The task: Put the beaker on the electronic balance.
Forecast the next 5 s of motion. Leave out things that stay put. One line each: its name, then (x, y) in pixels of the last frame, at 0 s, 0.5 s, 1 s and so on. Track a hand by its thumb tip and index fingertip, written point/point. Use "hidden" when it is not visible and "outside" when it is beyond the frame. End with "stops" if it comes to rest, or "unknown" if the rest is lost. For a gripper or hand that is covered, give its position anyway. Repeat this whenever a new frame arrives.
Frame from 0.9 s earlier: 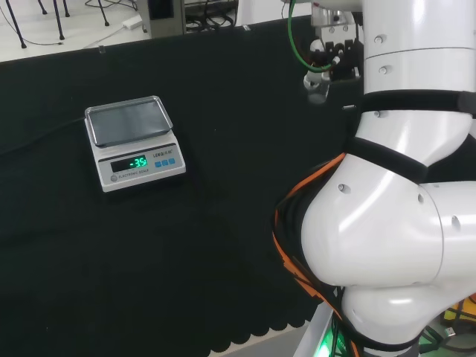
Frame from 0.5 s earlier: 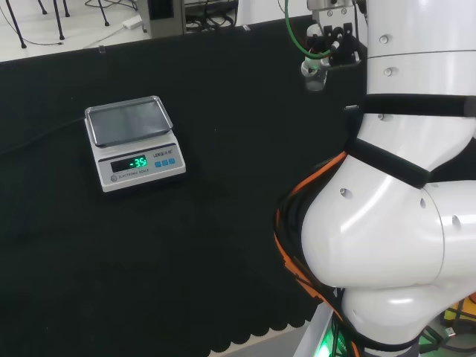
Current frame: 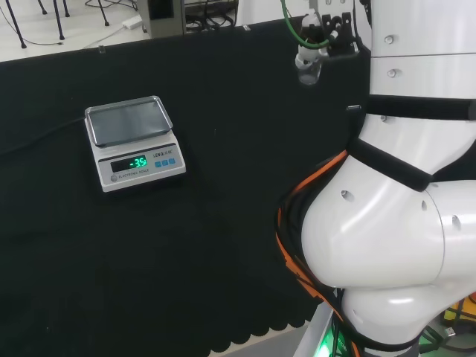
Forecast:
clear glass beaker: (308, 68) (281, 62) (250, 64) (221, 67) (195, 74) (160, 85) (128, 97) (115, 105) (123, 106) (129, 108) (129, 109)
five-fingered robot hand: (301, 63)/(304, 56) (274, 57)/(277, 49) (244, 60)/(244, 51) (215, 64)/(214, 54) (189, 71)/(187, 60) (154, 83)/(151, 72) (122, 96)/(118, 85) (109, 105)/(104, 94) (117, 105)/(111, 96) (123, 107)/(117, 98) (124, 110)/(117, 99)

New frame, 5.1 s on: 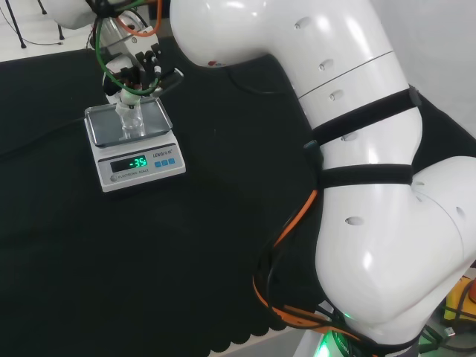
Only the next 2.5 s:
five-fingered robot hand: (123, 110)/(117, 100) (125, 116)/(109, 94) (126, 122)/(100, 88) (126, 106)/(101, 67) (136, 74)/(113, 31) (150, 46)/(128, 3)

